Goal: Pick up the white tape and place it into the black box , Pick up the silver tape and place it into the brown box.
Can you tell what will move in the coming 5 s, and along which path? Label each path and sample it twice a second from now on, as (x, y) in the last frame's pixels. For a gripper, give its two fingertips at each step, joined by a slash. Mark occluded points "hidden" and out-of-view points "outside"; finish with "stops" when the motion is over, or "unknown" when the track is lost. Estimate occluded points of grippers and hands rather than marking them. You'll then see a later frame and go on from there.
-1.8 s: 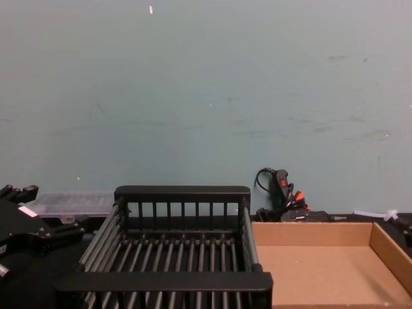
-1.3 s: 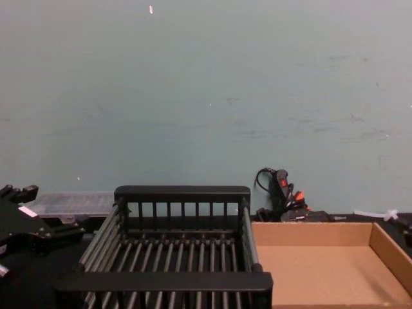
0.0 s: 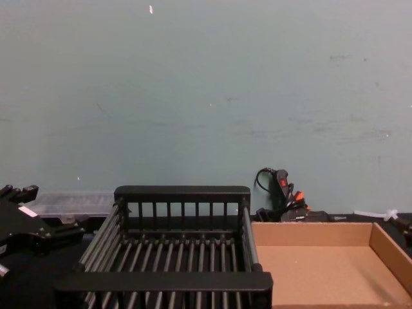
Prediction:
robot's right gripper: (399, 216)/outside (399, 211)/outside (405, 213)/outside outside outside outside outside outside outside outside outside

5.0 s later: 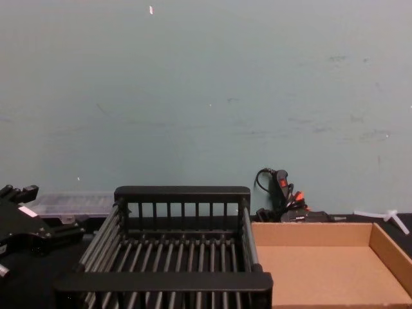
silver tape roll: hidden hidden (406, 308) (390, 270) (364, 206) (342, 215) (340, 241) (338, 268) (339, 273) stops
robot's right gripper: outside outside outside (411, 241)/outside (378, 181)/(384, 179) (355, 192)/(361, 190) (348, 221)/(354, 219) (347, 222)/(355, 220) (334, 224)/(363, 216) (326, 227)/(372, 213) (328, 226)/(374, 212)

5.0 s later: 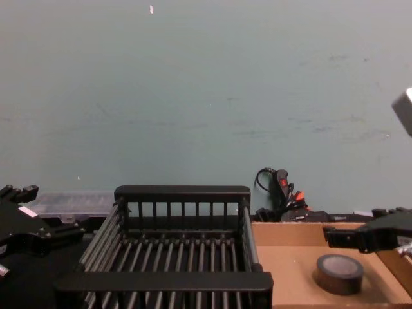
robot's right gripper: (328, 226)/(374, 212) (340, 214)/(387, 198) (352, 233)/(398, 211) (346, 303)/(391, 265) outside/(375, 308) outside outside outside outside outside outside

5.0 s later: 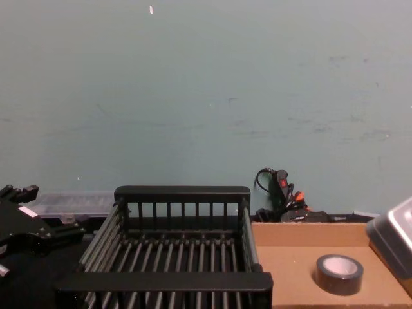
white tape roll: hidden hidden hidden hidden hidden (286, 254) (245, 200) (209, 181) (187, 191) (183, 216) (185, 225)
robot's right gripper: outside outside outside outside (316, 294)/(321, 290) (307, 214)/(312, 211) (269, 162)/(275, 160) (234, 152)/(240, 151) (209, 167)/(215, 165) (207, 195)/(213, 193) (209, 200)/(215, 198)

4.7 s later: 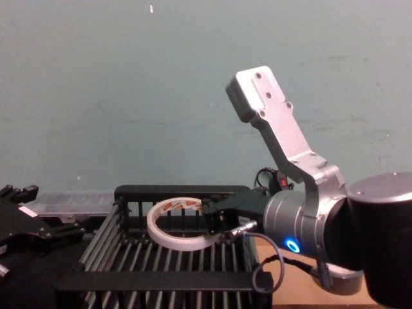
white tape roll: (185, 224) (185, 225) (188, 255) (190, 274) stops
robot's right gripper: (209, 199)/(214, 198) (209, 200)/(215, 198) (197, 203)/(222, 193) (186, 206)/(232, 190) (189, 194)/(237, 178) (254, 132)/(302, 123) (336, 142)/(387, 132) (373, 195)/outside (372, 223)/outside stops

